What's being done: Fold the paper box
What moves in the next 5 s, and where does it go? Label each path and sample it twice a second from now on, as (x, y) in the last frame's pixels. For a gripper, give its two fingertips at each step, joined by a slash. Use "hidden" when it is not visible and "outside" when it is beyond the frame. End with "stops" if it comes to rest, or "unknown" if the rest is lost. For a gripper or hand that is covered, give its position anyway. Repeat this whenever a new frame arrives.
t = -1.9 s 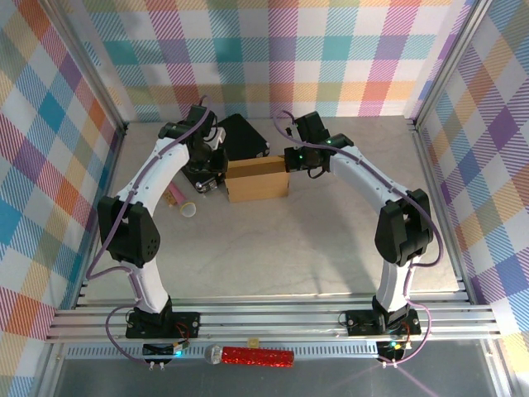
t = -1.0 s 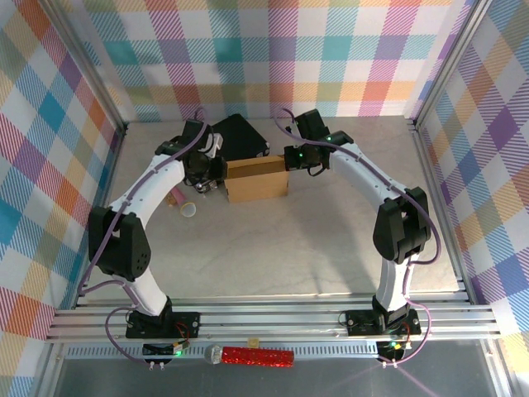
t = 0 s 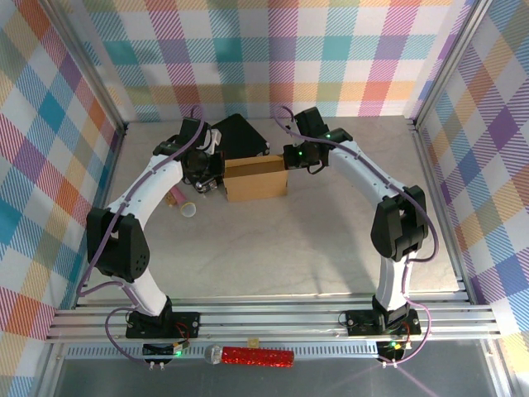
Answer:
robot's right gripper: (287, 162)/(287, 162) (286, 161)/(286, 161) (286, 161)/(286, 161) (285, 160)/(285, 160) (285, 160)/(285, 160) (285, 160)/(285, 160) (285, 160)/(285, 160) (287, 169)/(287, 169) (286, 184)/(296, 184) (286, 160)/(299, 173) (277, 161)/(283, 181)

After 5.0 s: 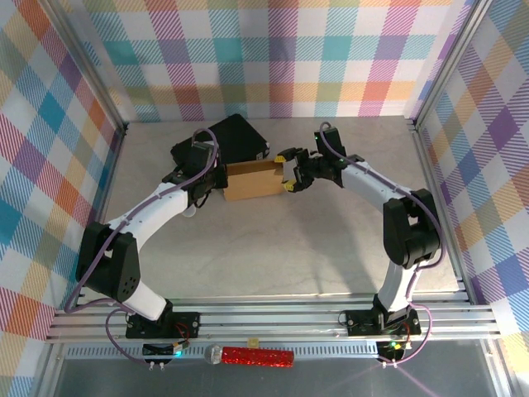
robot's left gripper: (219, 174)/(219, 174) (220, 174)/(220, 174) (219, 175)/(222, 175) (218, 180)/(231, 179) (210, 189)/(223, 178) (217, 181)/(220, 162) (223, 183)/(223, 168) (223, 179)/(223, 173) stops
robot's right gripper: (277, 161)/(283, 181) (280, 156)/(283, 172) (280, 161)/(282, 172) (280, 162)/(282, 172) (280, 162)/(282, 172) (280, 162)/(282, 171) (280, 162)/(282, 171) (281, 163)/(282, 169) (282, 166)/(283, 171) (285, 169)/(287, 174) (286, 171)/(289, 176)

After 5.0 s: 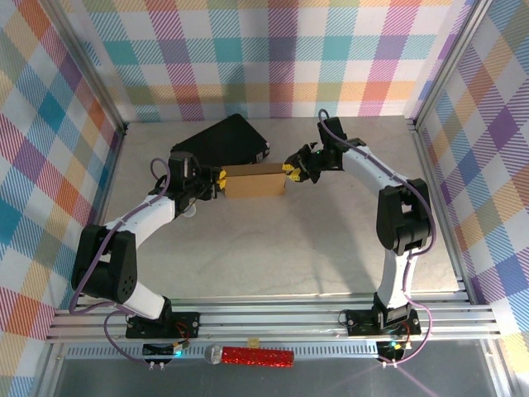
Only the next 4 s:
brown cardboard box: (255, 180) (255, 180) (261, 183) (266, 188) (270, 199) (273, 208) stops
pink toy with round white end: (181, 198) (181, 198) (181, 198) (181, 198) (181, 198) (181, 198) (178, 192) (174, 187) (174, 187)
robot's left gripper: (223, 178)/(223, 175) (224, 178)/(224, 175) (224, 180)/(224, 175) (218, 213)/(222, 199) (196, 205)/(213, 181) (140, 229)/(172, 219) (159, 211)/(187, 205) (162, 201)/(189, 195) (161, 200)/(189, 195)
robot's right gripper: (286, 171)/(289, 176) (288, 173)/(289, 173) (287, 172)/(291, 176) (303, 192)/(311, 198) (319, 180)/(345, 194) (351, 214)/(382, 216) (343, 194)/(371, 193) (349, 190)/(376, 190) (349, 190)/(376, 190)

